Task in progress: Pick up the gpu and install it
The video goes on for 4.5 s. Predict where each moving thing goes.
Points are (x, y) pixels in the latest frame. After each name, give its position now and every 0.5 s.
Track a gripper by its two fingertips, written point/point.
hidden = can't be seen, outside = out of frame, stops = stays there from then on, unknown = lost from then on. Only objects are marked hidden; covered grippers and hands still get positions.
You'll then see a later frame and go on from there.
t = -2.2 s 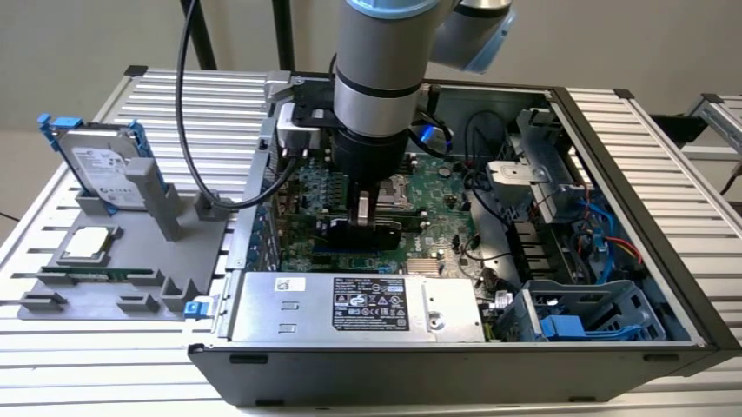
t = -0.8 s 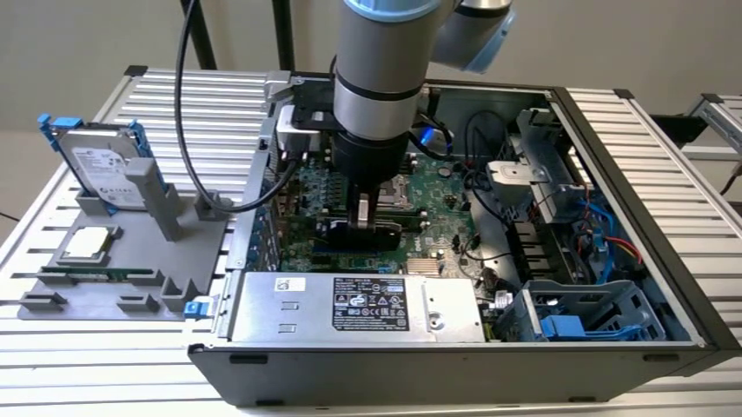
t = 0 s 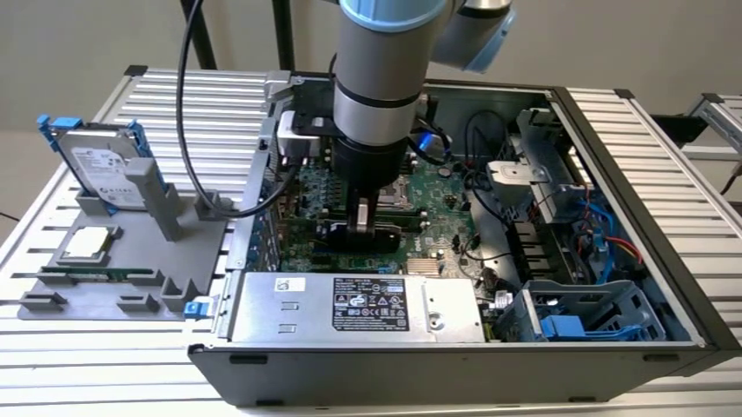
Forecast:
gripper: (357, 238)/(357, 238) (357, 238)/(357, 238) (357, 238)/(357, 238) (358, 219)/(357, 251) (358, 207)/(357, 260) (358, 204)/(357, 257) (359, 193)/(358, 246) (361, 180)/(359, 235) (361, 171)/(360, 226) (360, 204)/(360, 204)

